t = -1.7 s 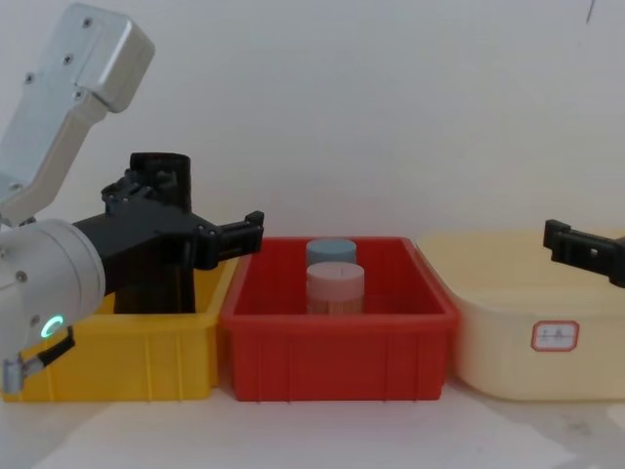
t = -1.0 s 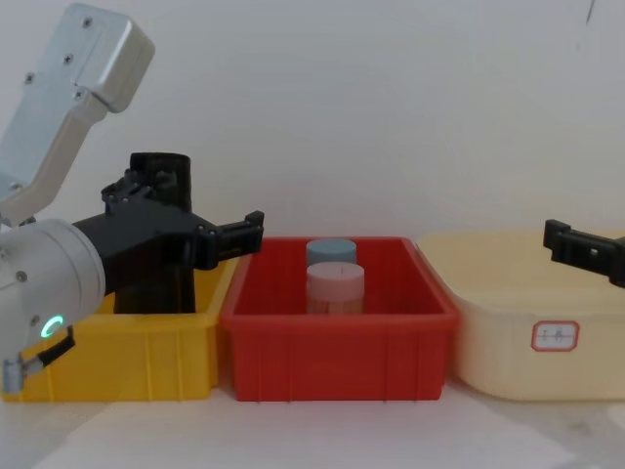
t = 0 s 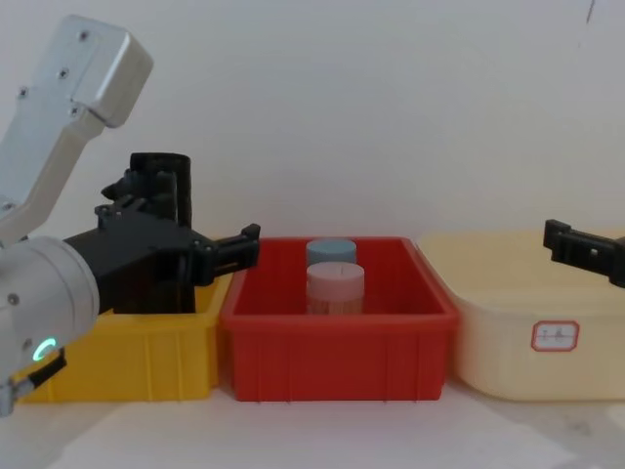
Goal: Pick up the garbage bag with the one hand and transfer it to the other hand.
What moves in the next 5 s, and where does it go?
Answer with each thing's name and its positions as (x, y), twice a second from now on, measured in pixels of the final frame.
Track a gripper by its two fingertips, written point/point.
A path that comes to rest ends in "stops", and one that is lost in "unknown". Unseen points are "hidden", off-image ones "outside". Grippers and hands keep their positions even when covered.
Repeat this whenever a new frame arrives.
black garbage bag roll: (147, 268) (147, 268) (147, 268) (147, 268) (147, 268) (147, 268) (166, 245) (189, 217) (212, 189) (311, 148) (410, 108)
red plastic bin: (338, 320) (338, 320) (338, 320) (338, 320) (338, 320) (338, 320) (340, 319) (344, 319) (347, 319) stops
robot's left gripper: (174, 199)/(257, 234) (147, 208)/(232, 243) (122, 209)/(208, 240) (114, 214)/(198, 242) (117, 218)/(199, 242) (127, 219)/(206, 241) (148, 219)/(211, 236) (177, 205)/(212, 216) (234, 147)/(262, 158) (323, 100)/(350, 112) (432, 58)/(460, 69)

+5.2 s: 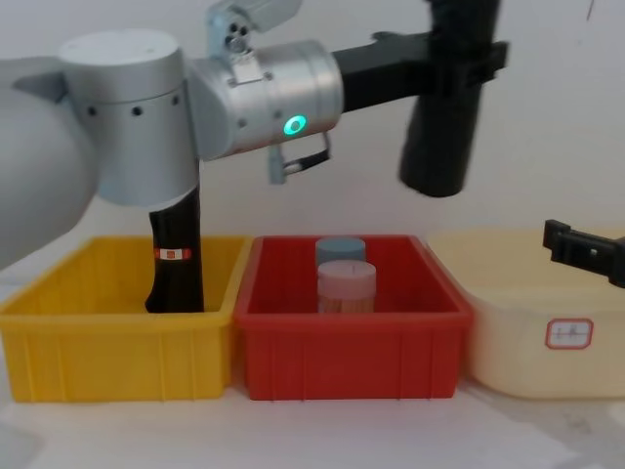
black garbage bag roll: (449, 92) (546, 71) (575, 68) (579, 70) (582, 70) stops
robot's left gripper: (480, 38)/(509, 48) outside/(617, 4) outside outside stops
robot's right gripper: (546, 230)/outside (546, 230)/outside (547, 230)/outside (555, 197)/outside (550, 177)/outside (531, 176)/(619, 173) (525, 165)/(613, 162) (524, 152)/(611, 150) (522, 146)/(607, 146) (511, 149)/(595, 150) (521, 138)/(587, 140)

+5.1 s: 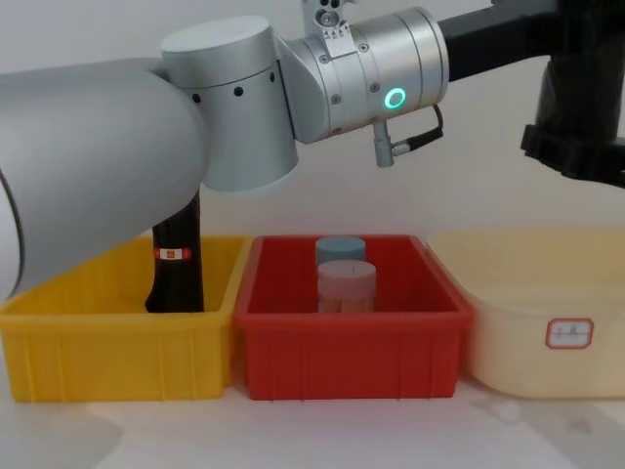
black garbage bag roll: (585, 70) (589, 66) (599, 79) (609, 91) (617, 116) (619, 168) (614, 273) (613, 277) stops
robot's left gripper: outside outside outside outside outside outside outside outside outside/(516, 15) (328, 12)/(414, 30) (282, 8)/(370, 26)
robot's right gripper: (528, 134)/(586, 136) (539, 122)/(591, 125) (542, 120)/(594, 123) (557, 142)/(608, 148) (576, 166)/outside (589, 192)/outside (602, 190)/outside (593, 174)/outside (539, 175)/(621, 175) (456, 203)/(533, 194) (398, 230)/(474, 216)

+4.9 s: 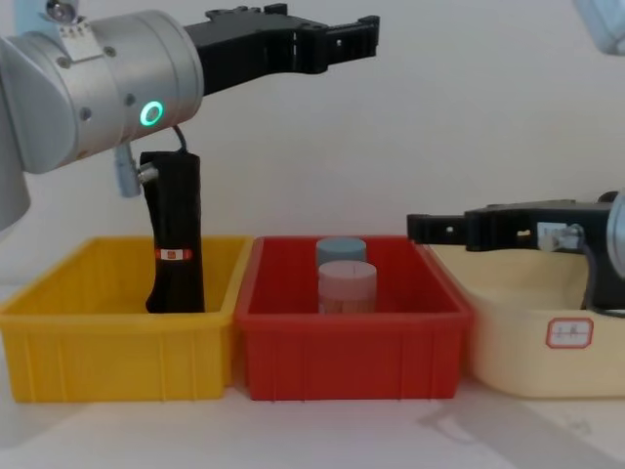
pink-lidded toothpick jar: (347, 311) (347, 311) (347, 311) (347, 311) (347, 311) (347, 311) (347, 311) (347, 310) (347, 308) (381, 252) (424, 182)
robot's left gripper: (288, 8)/(376, 26) (270, 6)/(358, 24) (264, 5)/(353, 23) stops
robot's right gripper: (409, 227)/(484, 213) (360, 241)/(435, 225) (314, 249)/(389, 229) (295, 255)/(368, 233) (295, 266)/(366, 244) (302, 267)/(372, 247) (299, 281)/(368, 260) (300, 285)/(368, 265) (314, 283)/(359, 269) (332, 223)/(378, 214) (402, 144)/(449, 140)

